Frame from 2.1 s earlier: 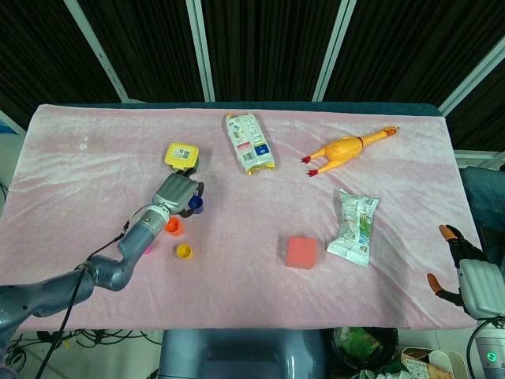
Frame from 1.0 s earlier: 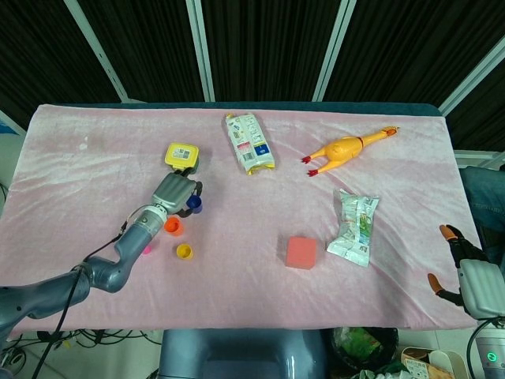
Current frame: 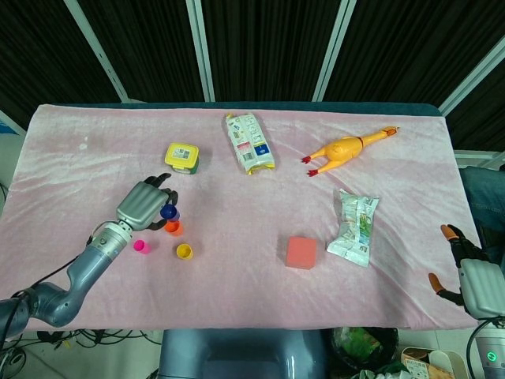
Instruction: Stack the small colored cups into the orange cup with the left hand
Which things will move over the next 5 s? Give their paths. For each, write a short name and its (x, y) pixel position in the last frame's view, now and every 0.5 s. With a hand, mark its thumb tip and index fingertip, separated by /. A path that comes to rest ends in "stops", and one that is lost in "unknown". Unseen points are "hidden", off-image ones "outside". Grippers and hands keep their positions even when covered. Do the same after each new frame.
dark blue cup: (170, 212) (173, 217) (174, 220) (173, 225) (173, 225) hidden hidden hidden hidden (173, 225) (173, 225)
yellow cup: (185, 252) (185, 252) (185, 252) (185, 252) (185, 252) (185, 252) (185, 252) (185, 252) (183, 247) (174, 235) (166, 225)
left robot hand: (166, 220)/(174, 204) (170, 224)/(177, 208) (170, 227)/(177, 212) (167, 235)/(187, 201) (170, 242)/(193, 205) (175, 262)/(200, 227) (178, 263)/(199, 236) (180, 260)/(194, 241) (182, 255)/(191, 240) (173, 244)/(182, 230) (165, 234)/(171, 219)

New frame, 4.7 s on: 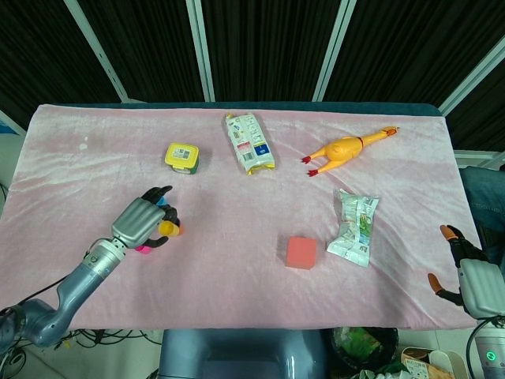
light blue cup: (160, 202) (160, 202) (160, 202) (160, 202) (160, 202) (160, 202) (160, 202) (160, 202) (159, 201) (159, 203) (166, 215)
left robot hand: (168, 238)/(178, 224) (163, 231)/(167, 216) (170, 229)/(174, 214) (164, 230)/(178, 198) (154, 219)/(168, 185) (157, 213)/(168, 186) (158, 211)/(166, 191) (159, 209)/(164, 194) (159, 208)/(163, 194) (160, 210)/(163, 196) (166, 222)/(170, 208)

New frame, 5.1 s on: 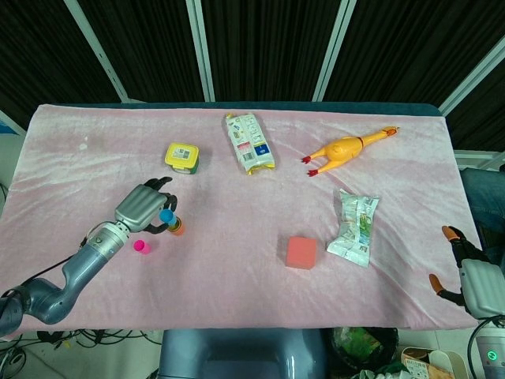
pink cup: (142, 247) (142, 247) (142, 247) (142, 247) (142, 247) (142, 247) (141, 245) (145, 231) (159, 215) (172, 217) (172, 220)
left robot hand: (168, 224)/(172, 210) (171, 227)/(175, 213) (171, 229)/(189, 197) (149, 240)/(165, 210) (134, 256)/(148, 229) (137, 256)/(146, 236) (138, 252)/(144, 238) (141, 237)/(147, 224) (156, 221)/(162, 208) (169, 222)/(175, 209) (169, 226)/(175, 212)

